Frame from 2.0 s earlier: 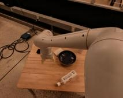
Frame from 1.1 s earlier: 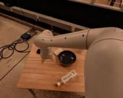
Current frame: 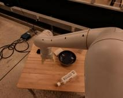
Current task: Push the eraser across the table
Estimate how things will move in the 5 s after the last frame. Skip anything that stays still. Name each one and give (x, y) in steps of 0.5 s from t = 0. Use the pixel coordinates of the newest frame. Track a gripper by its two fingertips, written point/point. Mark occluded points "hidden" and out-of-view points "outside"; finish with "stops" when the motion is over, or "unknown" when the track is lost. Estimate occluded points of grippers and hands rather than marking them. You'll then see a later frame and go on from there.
robot's right gripper: (43, 65)/(55, 63) (43, 65)/(55, 63) (43, 65)/(55, 63) (43, 65)/(55, 63) (43, 65)/(55, 63) (43, 65)/(55, 63) (43, 65)/(55, 63) (43, 65)/(55, 63) (43, 65)/(55, 63) (43, 65)/(55, 63) (43, 63)/(55, 61)

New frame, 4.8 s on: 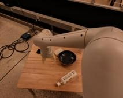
black eraser: (42, 52) (42, 52) (42, 52) (42, 52) (42, 52) (42, 52) (42, 52) (42, 52) (42, 53) (41, 55) (38, 58)
robot's right gripper: (43, 64)/(55, 62) (43, 61)/(54, 58) (42, 56)/(52, 53) (43, 53)/(52, 50) (43, 50)/(52, 48) (43, 49)/(51, 47) (43, 49)/(51, 47) (43, 49)/(51, 47) (43, 51)/(51, 48) (42, 53)/(50, 50) (40, 55)/(48, 52)

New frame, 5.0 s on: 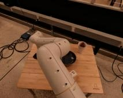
black eraser: (38, 58) (36, 60) (34, 62) (33, 64) (32, 66) (31, 67) (30, 67) stops
robot's right gripper: (40, 55)/(48, 52) (38, 58)/(46, 54) (36, 61)/(44, 56) (35, 63)/(43, 58) (34, 65)/(42, 60) (33, 67)/(41, 61) (32, 69)/(40, 63) (33, 65)/(41, 59) (32, 62)/(41, 56) (31, 61)/(39, 56) (30, 62)/(38, 57)

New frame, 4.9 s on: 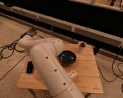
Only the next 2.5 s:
black eraser: (30, 67) (29, 70) (29, 72) (28, 74) (27, 76) (26, 77)
robot's right gripper: (30, 62)/(38, 56) (30, 64)/(38, 58) (30, 66)/(38, 60) (30, 69)/(38, 63) (29, 72)/(37, 65) (28, 72)/(36, 65)

